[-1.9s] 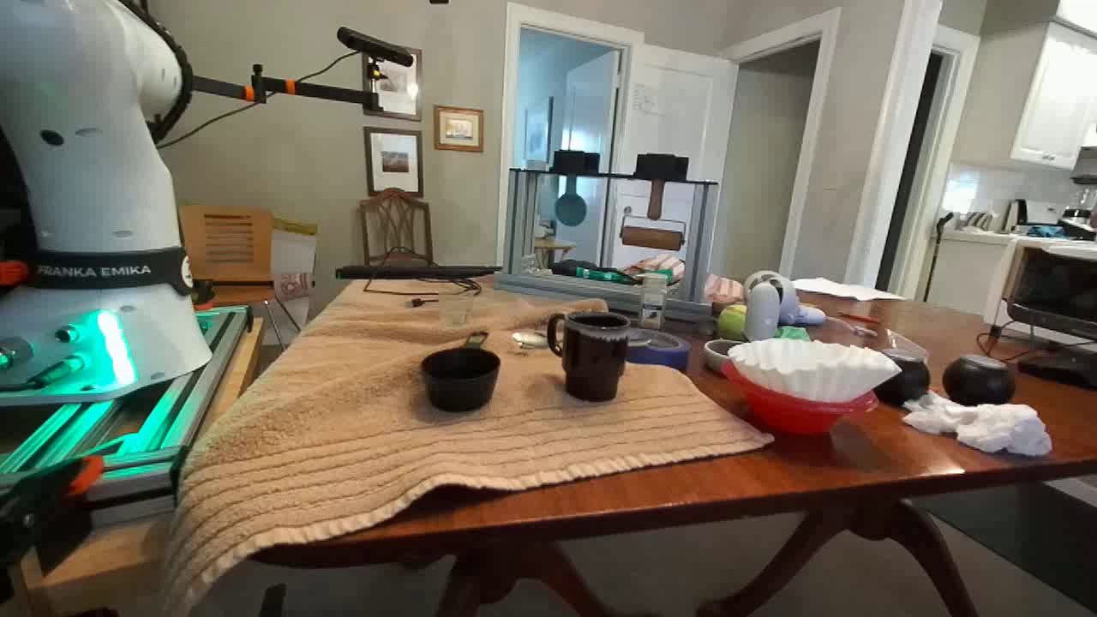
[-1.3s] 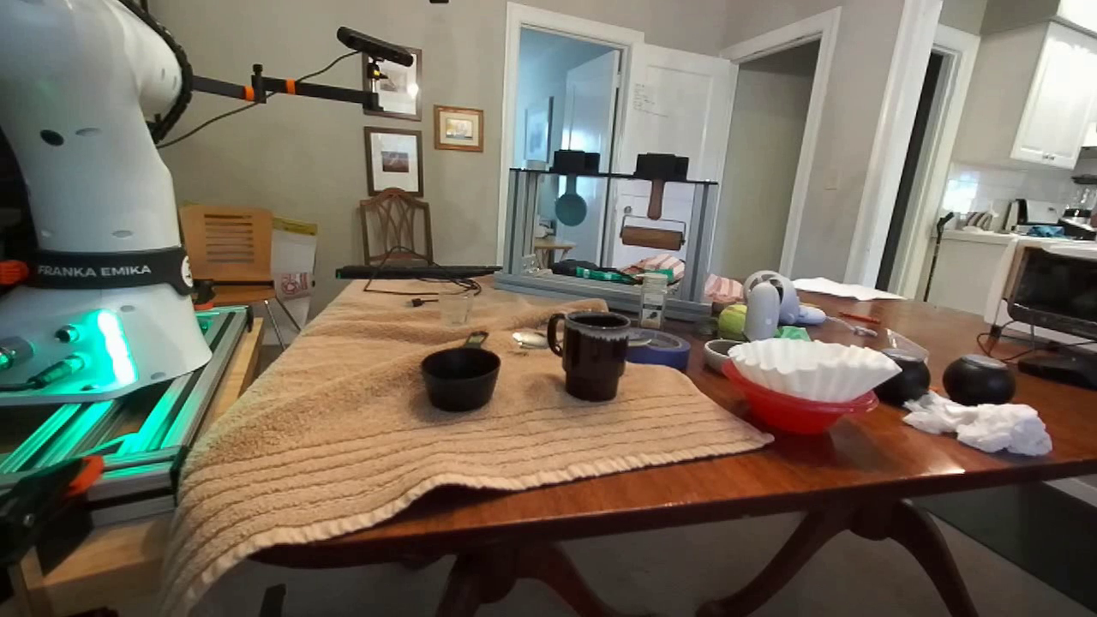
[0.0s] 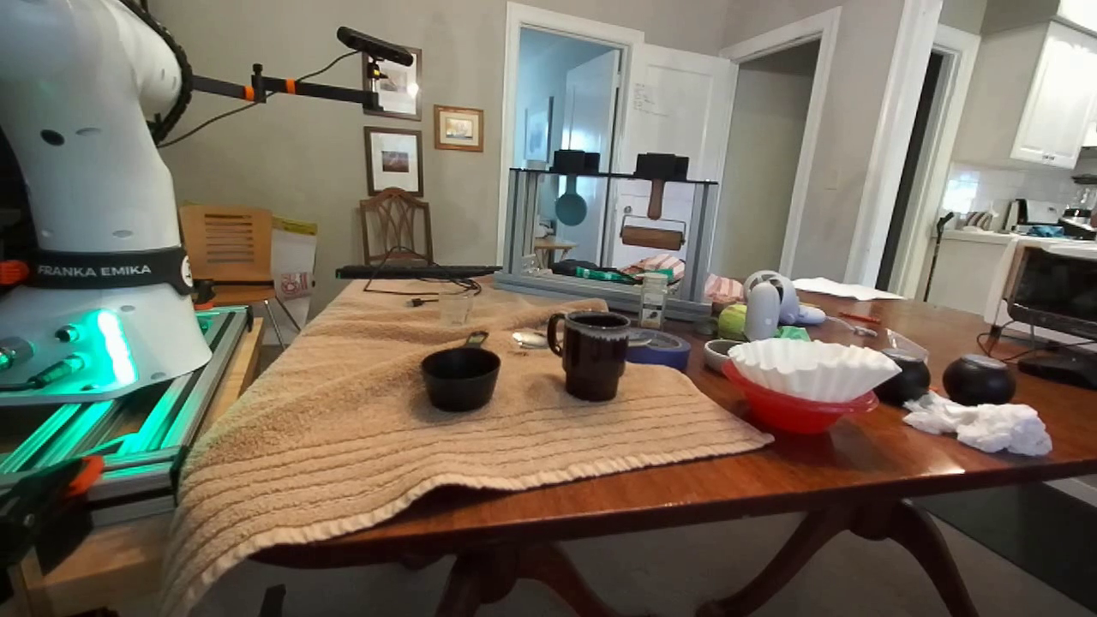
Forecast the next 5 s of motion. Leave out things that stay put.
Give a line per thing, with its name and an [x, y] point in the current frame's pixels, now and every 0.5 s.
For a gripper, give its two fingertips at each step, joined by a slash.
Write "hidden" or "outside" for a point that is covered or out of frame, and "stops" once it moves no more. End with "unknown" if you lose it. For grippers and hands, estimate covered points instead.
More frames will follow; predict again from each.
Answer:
gripper: outside outside outside outside outside [593, 5]/[549, 11] [585, 7]/[541, 8] [586, 8]/[542, 9] [568, 28]/[521, 25] [553, 33]/[506, 27] [548, 30]/[501, 34]

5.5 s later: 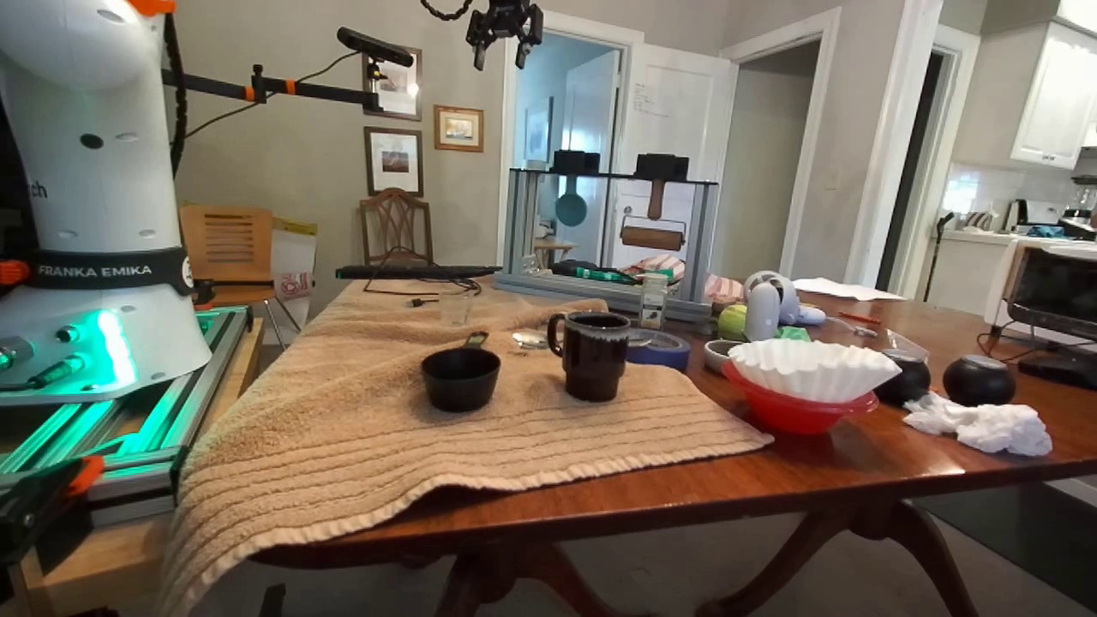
gripper: [520, 66]/[482, 68] [524, 99]/[491, 87] [544, 107]/[509, 99] [558, 117]/[521, 115] [564, 118]/[526, 116] [585, 135]/[546, 138] [588, 144]/[548, 146] [587, 156]/[547, 155] stops

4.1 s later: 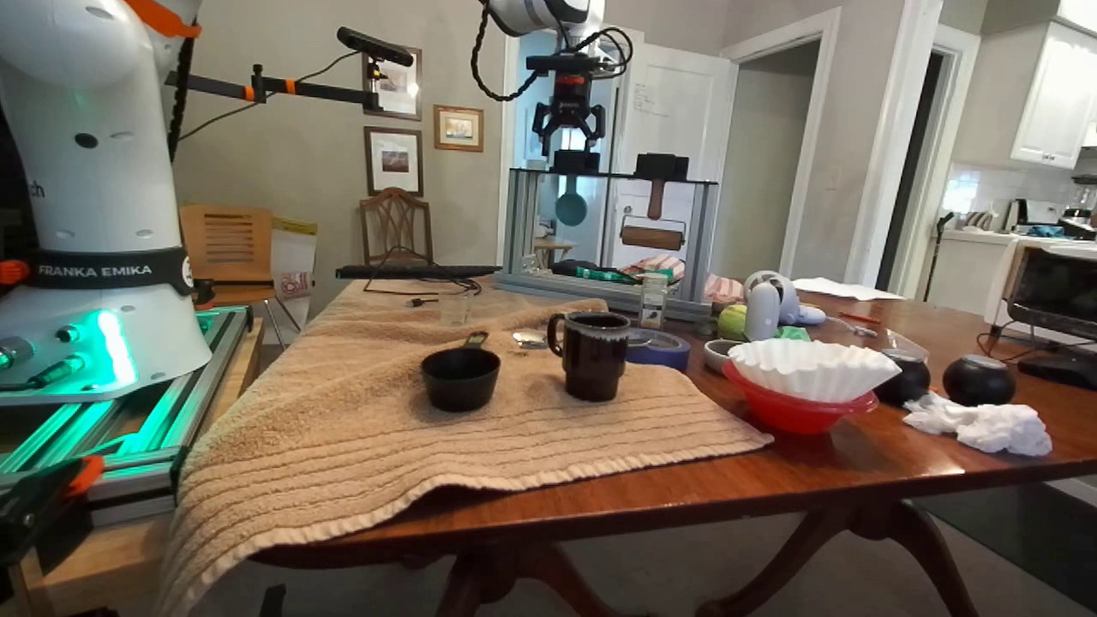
teal spoon with black block handle: [573, 187] [573, 187] [573, 187] [573, 187] [573, 187] [573, 186] [585, 174] [596, 162] [599, 157] [595, 170] [600, 195]
gripper: [585, 160]/[548, 157] [589, 157]/[552, 157] [590, 157]/[553, 158] [591, 160]/[553, 161] [588, 165]/[559, 166] [584, 167]/[565, 167] [586, 146]/[566, 147] [613, 121]/[592, 129] [612, 123]/[594, 135] [606, 144]/[592, 154] [614, 178]/[607, 186]

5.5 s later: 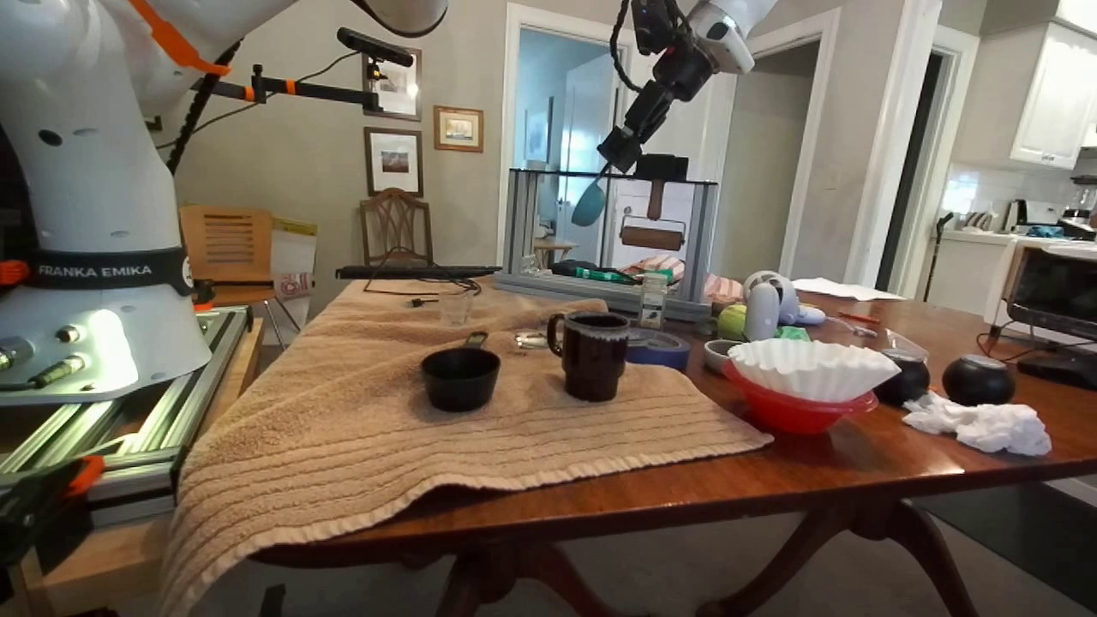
teal spoon with black block handle: [605, 177] [607, 174] [662, 189] [711, 204] [742, 213] [748, 227] [749, 249] [750, 271] [756, 279] [768, 278] [785, 282]
gripper: [615, 153]/[618, 160] [614, 151]/[618, 158] [665, 167]/[668, 167] [714, 181]/[711, 180] [736, 196]/[733, 194] [750, 204]/[745, 202] [769, 228]/[759, 226] [764, 250]/[755, 249] [752, 260]/[743, 259] [771, 249]/[765, 246] [779, 257]/[773, 256]

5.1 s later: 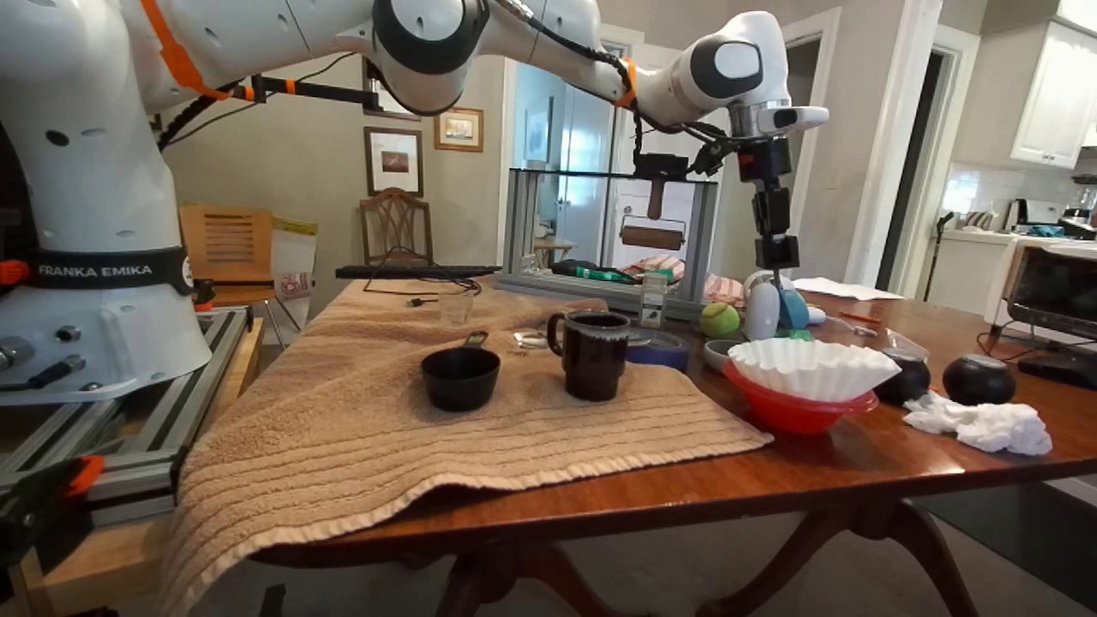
teal spoon with black block handle: [787, 283] [753, 286] [725, 288] [727, 289] [734, 289] [757, 293] [771, 298] [757, 297] [724, 293] [712, 293] [701, 293]
yellow-green tennis ball: [720, 320] [720, 320] [720, 320] [721, 320] [721, 320] [726, 320] [727, 320] [719, 320] [698, 317] [688, 314] [677, 312]
gripper: [780, 258]/[773, 257] [750, 261]/[748, 265] [716, 264]/[716, 268] [716, 265]/[716, 268] [728, 265]/[723, 267] [758, 266]/[749, 265] [771, 278]/[761, 276] [754, 275]/[747, 273] [722, 271]/[724, 270] [714, 270]/[720, 269] [698, 267]/[711, 270]

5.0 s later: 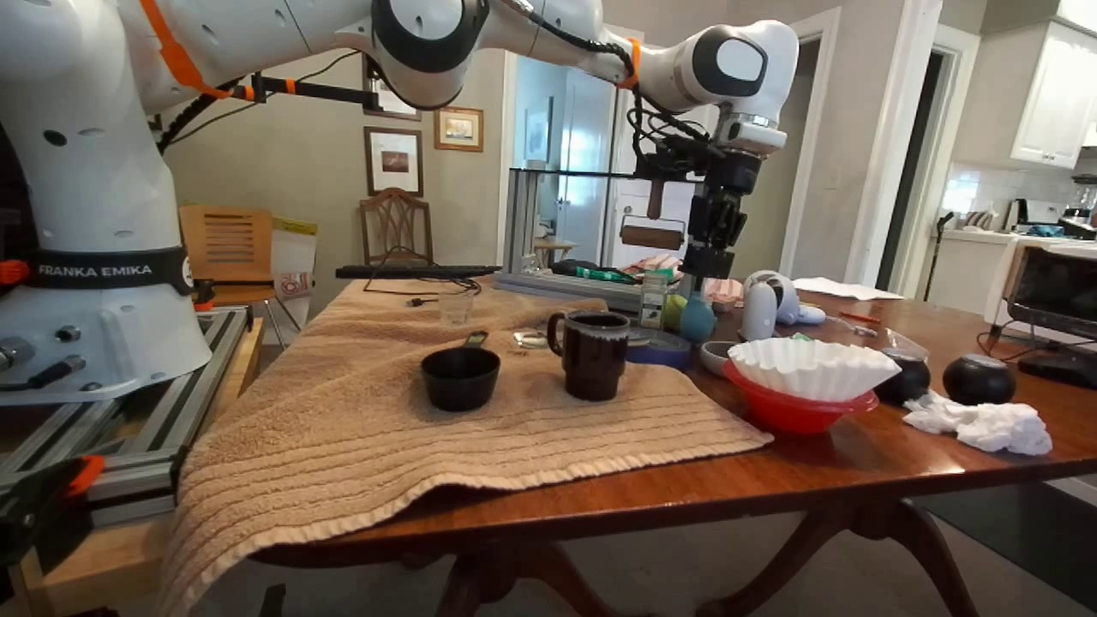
teal spoon with black block handle: [701, 293] [698, 293] [701, 292] [687, 289] [665, 286] [655, 286] [654, 286] [652, 288] [661, 289] [671, 290] [684, 288]
yellow-green tennis ball: [677, 312] [673, 312] [670, 311] [660, 309] [646, 308] [633, 307] stops
gripper: [698, 267]/[711, 270] [693, 267]/[708, 271] [700, 267]/[717, 270] [686, 265]/[700, 266] [662, 264]/[674, 267] [655, 263]/[670, 268] [656, 263]/[672, 268] [647, 260]/[665, 269] [639, 259]/[656, 268] [665, 263]/[685, 270] [677, 261]/[700, 268]

